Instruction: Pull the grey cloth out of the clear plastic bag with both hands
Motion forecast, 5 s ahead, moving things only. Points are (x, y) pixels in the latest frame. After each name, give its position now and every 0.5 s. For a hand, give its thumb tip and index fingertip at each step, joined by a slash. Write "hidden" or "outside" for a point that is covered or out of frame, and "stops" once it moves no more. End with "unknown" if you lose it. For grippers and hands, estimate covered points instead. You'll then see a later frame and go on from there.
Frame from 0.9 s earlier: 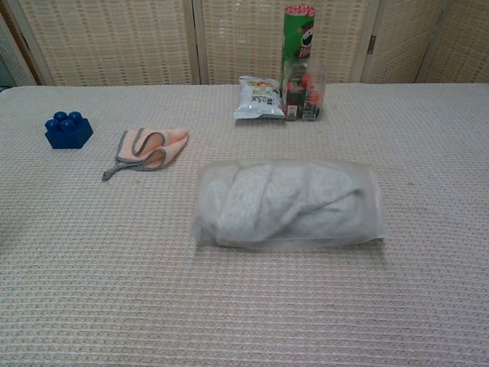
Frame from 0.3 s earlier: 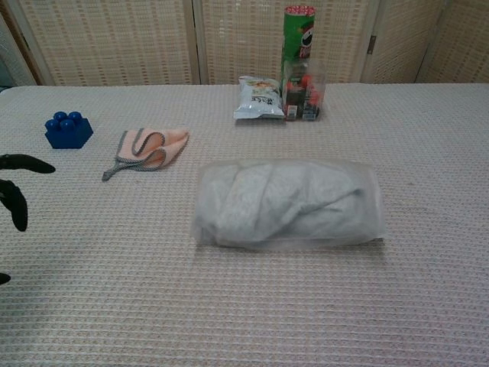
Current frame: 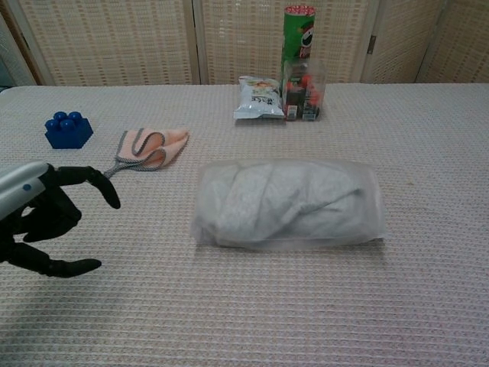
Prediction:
clear plastic bag: (288, 203) (288, 203) (288, 203) (288, 203) (287, 203) (289, 203) (287, 204) (285, 203) (281, 206) (276, 206) (262, 204)
left robot hand: (99, 264)/(118, 206) (167, 253)/(176, 220) (190, 243)/(197, 212) (209, 233)/(212, 208) (205, 228)/(205, 218) (209, 227)/(208, 220) (207, 228)/(205, 221) (204, 225)/(202, 218) (198, 223)/(197, 216) (194, 219)/(192, 212) (176, 208)/(175, 202)
right robot hand: outside outside outside outside outside outside (421, 207)/(401, 174) (387, 219)/(371, 181) (364, 229)/(354, 197) (358, 222)/(351, 203) (384, 205)/(385, 190)

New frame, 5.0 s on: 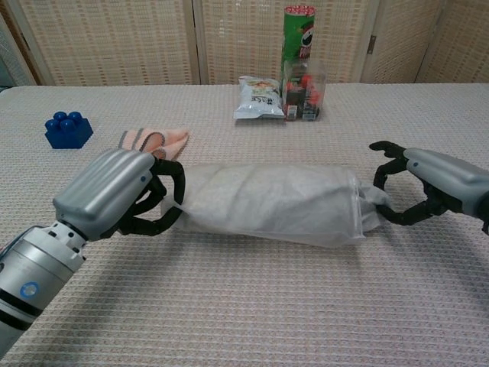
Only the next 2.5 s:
clear plastic bag: (265, 204) (219, 196) (192, 209) (194, 220) (202, 219) (202, 219)
grey cloth: (279, 205) (331, 194) (388, 207) (416, 206) stops
left robot hand: (180, 209)/(178, 203) (127, 193)/(128, 186) (98, 192)/(103, 174) (106, 200)/(123, 145) (66, 186)/(86, 115) outside
right robot hand: (378, 207)/(379, 192) (471, 174)/(474, 163) outside outside outside outside

